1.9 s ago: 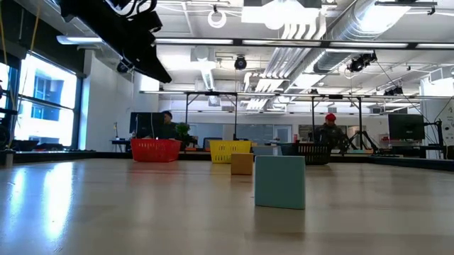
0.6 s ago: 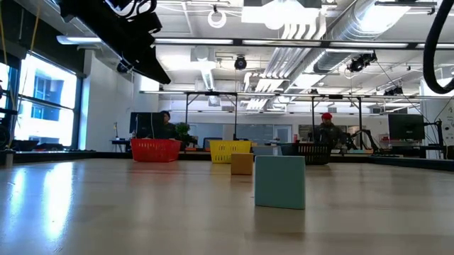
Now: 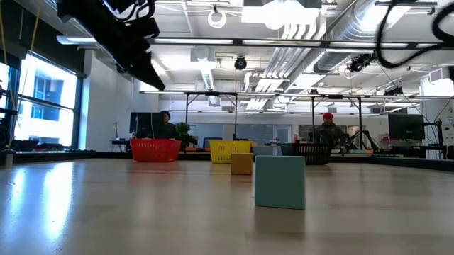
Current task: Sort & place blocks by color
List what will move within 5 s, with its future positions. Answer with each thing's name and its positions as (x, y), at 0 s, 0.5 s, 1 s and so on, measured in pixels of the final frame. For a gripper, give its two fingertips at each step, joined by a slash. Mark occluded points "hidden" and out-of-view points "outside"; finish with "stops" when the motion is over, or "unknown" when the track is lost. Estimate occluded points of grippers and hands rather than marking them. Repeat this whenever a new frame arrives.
teal rectangular block: hidden (358, 125) (283, 104) (239, 96) (238, 114) (236, 127) hidden hidden hidden hidden hidden
robot's left gripper: (160, 86)/(163, 88) (160, 91)/(160, 89) (133, 107)/(128, 105) (105, 114)/(98, 110) (87, 113)/(78, 107) (55, 110)/(41, 99) outside outside outside outside outside
robot's right gripper: outside (350, 130)/(358, 132) (246, 100)/(251, 103) (239, 99)/(244, 101) (232, 121)/(236, 122) (228, 127)/(237, 131) (217, 119)/(227, 126) (192, 96)/(202, 107) (182, 86)/(193, 99) (175, 78)/(187, 93) (180, 87)/(192, 100)

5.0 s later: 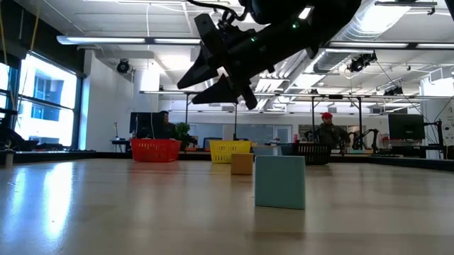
orange rectangular block: hidden hidden hidden hidden hidden hidden hidden hidden hidden (104, 120) (223, 89)
robot's left gripper: outside outside outside outside outside outside outside outside (19, 176)/outside (151, 134)/(145, 139) (236, 97)/(238, 98)
robot's right gripper: (180, 87)/(192, 100) (182, 92)/(194, 104) (182, 92)/(194, 105) (182, 92)/(194, 105) (182, 92)/(194, 105) (181, 92)/(194, 105) (179, 90)/(192, 104) (178, 88)/(190, 102) (191, 48)/(201, 60) outside/(236, 8) (252, 16)/(259, 26)

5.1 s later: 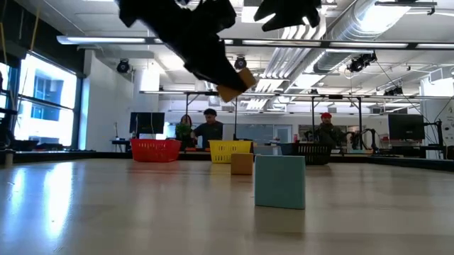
orange rectangular block: (236, 84) (246, 71) (245, 57) (245, 44) hidden hidden hidden hidden hidden hidden (243, 54)
robot's left gripper: (243, 94)/(245, 94) (251, 79)/(253, 75) (245, 59)/(248, 55) (243, 46)/(246, 42) (242, 39)/(246, 35) (243, 37)/(247, 32) (242, 36)/(246, 31) (243, 35)/(247, 31) (242, 41)/(247, 37) (245, 52)/(248, 49) (242, 47)/(246, 47)
robot's right gripper: (254, 20)/(262, 29) (259, 33)/(269, 38) (262, 45)/(273, 48) (261, 55)/(270, 59) (251, 41)/(260, 46) (239, 47)/(249, 50) (238, 38)/(248, 42) (243, 38)/(247, 40) (247, 45)/(249, 46) (246, 48)/(254, 47) (246, 39)/(255, 40)

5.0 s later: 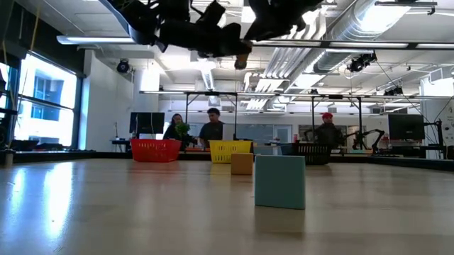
orange rectangular block: (243, 54) (244, 30) (246, 21) (245, 23) (246, 23) (249, 26) (261, 40) (273, 55) (292, 84) (298, 118) (293, 143)
robot's left gripper: (242, 47)/(246, 47) (242, 25)/(246, 25) (243, 18)/(248, 18) (243, 19)/(248, 19) (244, 16)/(250, 16) (244, 17)/(250, 17) (244, 22)/(252, 22) (234, 44)/(246, 48) (233, 79)/(240, 83) (219, 110)/(224, 113) (202, 130)/(207, 134)
robot's right gripper: (246, 39)/(255, 40) (251, 9)/(260, 13) (245, 3)/(254, 9) (244, 4)/(253, 10) (237, 11)/(247, 17) (238, 14)/(243, 17) (241, 20)/(246, 22) (261, 46)/(267, 47) (283, 85)/(288, 85) (288, 119)/(295, 119) (288, 128)/(298, 127)

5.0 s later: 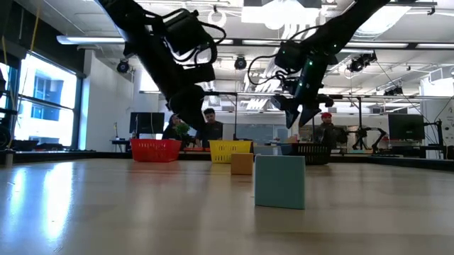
light green block: hidden hidden hidden hidden hidden hidden hidden hidden hidden (445, 156) (282, 106)
robot's left gripper: (202, 130)/(207, 134) (196, 134)/(200, 139) (196, 134)/(200, 139) (194, 136)/(199, 140) (194, 136)/(201, 139) (193, 137)/(201, 138) (194, 137)/(202, 138) (195, 135)/(204, 137) (196, 135)/(204, 137) (196, 139)/(201, 139) (195, 137)/(196, 135)
robot's right gripper: (288, 128)/(298, 127) (286, 107)/(296, 111) (309, 94)/(319, 100) (352, 65)/(354, 79) (439, 30)/(429, 57) outside/(453, 54) outside outside outside outside (278, 111)/(281, 116)

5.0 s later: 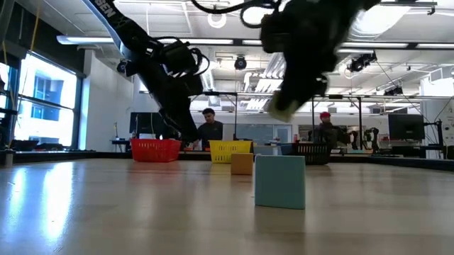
light green block: (282, 106) (247, 95) (232, 89) (233, 90) (235, 91) (235, 89) (236, 89) (237, 91) (238, 93) (238, 93) (230, 106)
robot's left gripper: (195, 137)/(196, 135) (209, 122)/(207, 117) (221, 112)/(219, 104) (231, 102)/(228, 93) (231, 100)/(229, 95) (231, 96)/(230, 90) (231, 95)/(229, 85) (235, 97)/(234, 90) (238, 95)/(236, 90) (237, 93)/(235, 89) (230, 109)/(229, 106)
robot's right gripper: (278, 111)/(281, 116) (233, 96)/(236, 101) (225, 87)/(227, 92) (230, 92)/(231, 96) (231, 92)/(233, 97) (233, 92)/(235, 98) (234, 94)/(235, 99) (233, 94)/(235, 100) (234, 93)/(236, 100) (232, 92)/(235, 100) (236, 96)/(241, 107)

